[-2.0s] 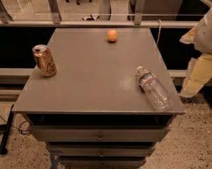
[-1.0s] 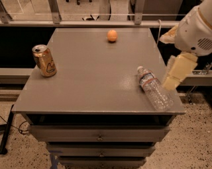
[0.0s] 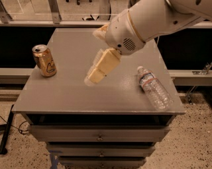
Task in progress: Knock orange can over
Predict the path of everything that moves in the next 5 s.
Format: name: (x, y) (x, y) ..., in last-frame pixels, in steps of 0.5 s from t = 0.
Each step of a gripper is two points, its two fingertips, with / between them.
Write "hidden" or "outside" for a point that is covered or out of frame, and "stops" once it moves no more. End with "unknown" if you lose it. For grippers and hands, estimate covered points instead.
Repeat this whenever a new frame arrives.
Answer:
orange soda can: (45, 61) (45, 61) (45, 61) (45, 61) (45, 61) (45, 61) (45, 61) (44, 62) (41, 63) (44, 62) (52, 55)
robot gripper: (88, 82)/(95, 33) (84, 84)/(93, 37) (79, 86)/(90, 40) (70, 82)/(84, 41) (62, 78)/(77, 41) (53, 75)/(69, 42) (42, 75)/(59, 43) (36, 75)/(51, 49) (33, 72)/(42, 56) (37, 70)/(45, 56) (45, 64)/(53, 50)

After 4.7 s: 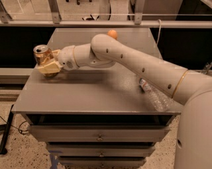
orange soda can: (46, 61) (54, 53) (63, 45) (70, 42) (75, 50) (78, 56) (80, 63) (77, 66) (75, 69) (74, 72) (72, 74)
robot gripper: (39, 69)/(48, 55) (49, 61)/(56, 47) (58, 53)/(64, 40) (68, 52)/(71, 38) (77, 61)/(76, 45) (81, 67)/(79, 50) (85, 74)/(83, 56) (80, 78)/(79, 60) (79, 81)/(78, 63) (79, 85)/(79, 63) (80, 88)/(80, 59)

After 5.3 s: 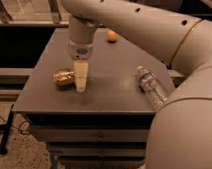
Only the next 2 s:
robot gripper: (80, 90)/(81, 56) (84, 86)/(83, 50) (93, 78)/(95, 42) (103, 68)/(110, 34) (112, 58)/(126, 27)

